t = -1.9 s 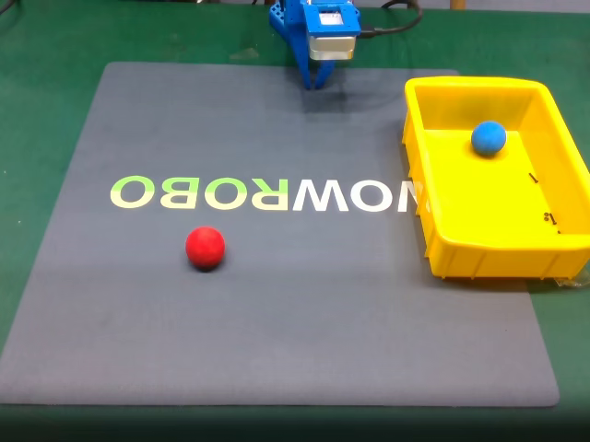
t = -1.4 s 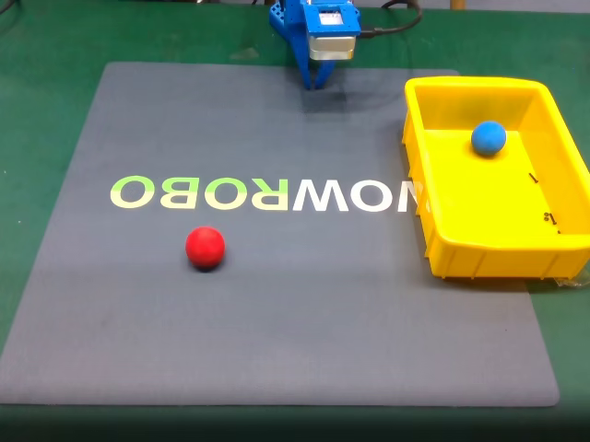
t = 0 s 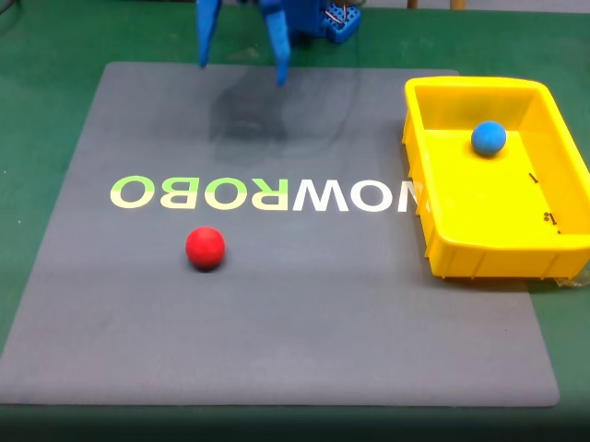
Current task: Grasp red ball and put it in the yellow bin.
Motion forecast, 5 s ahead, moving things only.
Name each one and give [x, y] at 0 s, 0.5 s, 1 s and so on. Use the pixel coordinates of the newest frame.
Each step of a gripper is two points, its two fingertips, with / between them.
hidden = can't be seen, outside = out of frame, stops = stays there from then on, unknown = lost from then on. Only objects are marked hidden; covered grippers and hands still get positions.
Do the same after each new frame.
red ball: [205, 247] [205, 247] [205, 247] [205, 247] [205, 247] [190, 245] [187, 244] [185, 227] [209, 146] [361, 90] [504, 38]
blue robot gripper: [203, 67]/[280, 85] [172, 134]/[250, 152] [155, 186]/[231, 203] [164, 223]/[242, 238] [163, 243]/[242, 257] [169, 256]/[209, 267] [171, 257]/[202, 266] [168, 240]/[200, 249] [190, 163]/[225, 170] [346, 109]/[380, 108] [493, 59]/[526, 51]

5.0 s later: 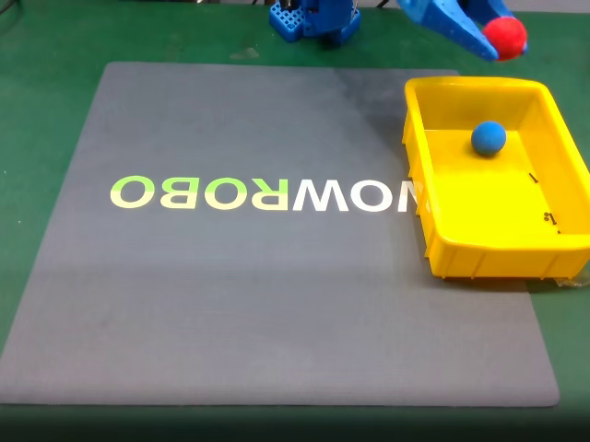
red ball: [504, 38] [508, 40] [449, 168] [520, 182] [534, 184] stops
blue robot gripper: [493, 59]/[526, 51] [498, 61]/[529, 52] [496, 63]/[555, 41] [464, 53]/[526, 36] [386, 45]/[407, 39] [327, 75]/[338, 73] [316, 87]/[326, 86] [315, 91]/[324, 91] stops

